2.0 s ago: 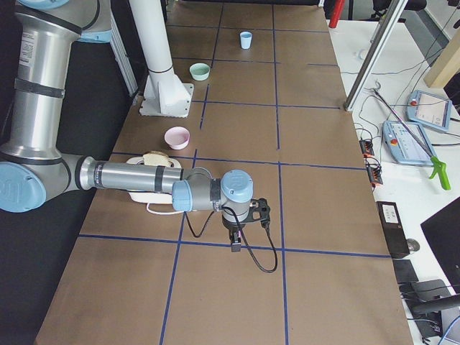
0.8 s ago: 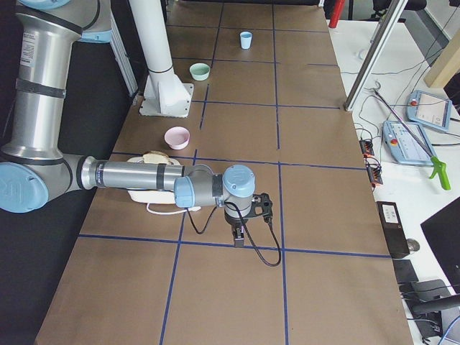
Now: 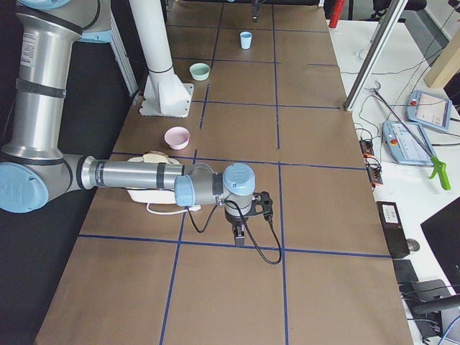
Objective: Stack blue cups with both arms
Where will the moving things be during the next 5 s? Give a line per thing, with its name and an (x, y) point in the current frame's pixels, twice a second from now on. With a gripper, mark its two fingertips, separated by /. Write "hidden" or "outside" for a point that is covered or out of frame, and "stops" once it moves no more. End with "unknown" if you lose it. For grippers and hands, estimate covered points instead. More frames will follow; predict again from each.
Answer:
light blue cup: (246, 40) (246, 40) (246, 40) (246, 40) (248, 42) (251, 46) (253, 59) (254, 84) (253, 88) (253, 91) (252, 95)
left gripper: (239, 246)/(239, 240) (239, 246)/(239, 240) (239, 246)/(239, 241) (239, 247)/(239, 241) (239, 246)/(239, 240) (239, 245)/(239, 240) (239, 245)/(239, 239) (239, 245)/(239, 239) (243, 239)/(243, 233) (246, 234)/(246, 227) (250, 228)/(249, 221)
right gripper: (255, 22)/(255, 19) (251, 28)/(251, 25) (247, 34)/(247, 31) (247, 35)/(247, 33) (248, 37)/(248, 35) (251, 40)/(251, 38) (253, 53)/(253, 51) (255, 79)/(255, 76) (258, 69)/(259, 65) (262, 59)/(263, 54) (266, 48)/(267, 43)

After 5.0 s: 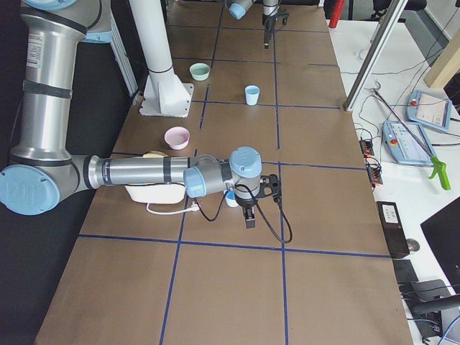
light blue cup: (233, 195) (233, 195) (233, 195) (233, 195) (233, 195) (233, 195) (241, 179) (249, 162) (255, 131) (255, 96) (252, 87)
left gripper: (250, 228)/(249, 221) (255, 211)/(254, 203) (254, 199)/(254, 192) (242, 199)/(242, 191) (235, 205)/(235, 198) (231, 215)/(231, 208) (239, 194)/(240, 187) (246, 172)/(248, 167) (250, 136)/(253, 132) (250, 98)/(253, 95) (247, 88)/(251, 84)

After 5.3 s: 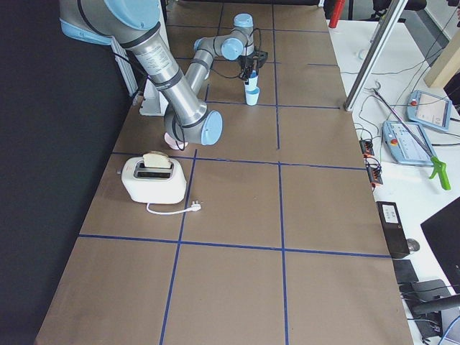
light blue cup: (251, 81) (252, 91) stops
left gripper: (245, 81)/(250, 78) (245, 85)/(250, 84) (244, 86)/(252, 80) (251, 125)/(259, 119) (261, 176)/(268, 171) (266, 216)/(272, 212) (257, 228)/(261, 224) (247, 240)/(251, 236) (239, 250)/(242, 246) stops

